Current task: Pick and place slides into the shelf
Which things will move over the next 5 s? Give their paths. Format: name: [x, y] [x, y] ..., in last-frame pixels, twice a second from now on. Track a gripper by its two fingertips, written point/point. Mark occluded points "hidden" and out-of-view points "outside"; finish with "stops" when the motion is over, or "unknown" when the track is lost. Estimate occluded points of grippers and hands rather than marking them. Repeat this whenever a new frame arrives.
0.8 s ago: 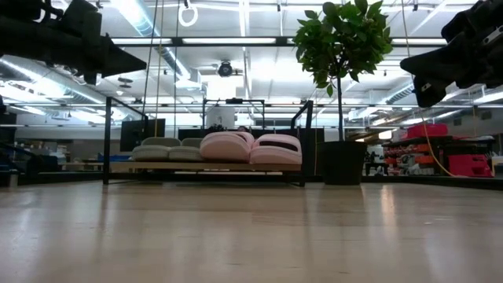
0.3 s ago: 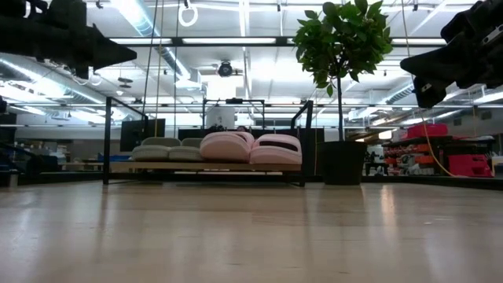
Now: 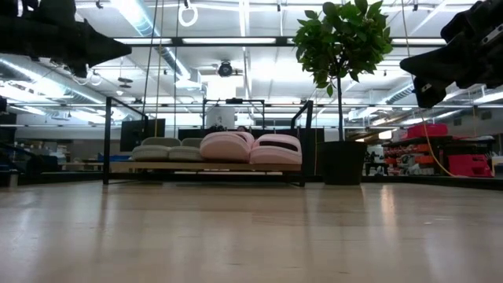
robot's left gripper: [132, 49]/[132, 49] [134, 50]/[134, 50] [133, 63]/[133, 63] [126, 65]/[126, 65] [126, 69]/[126, 68] [126, 68]/[123, 65] stops

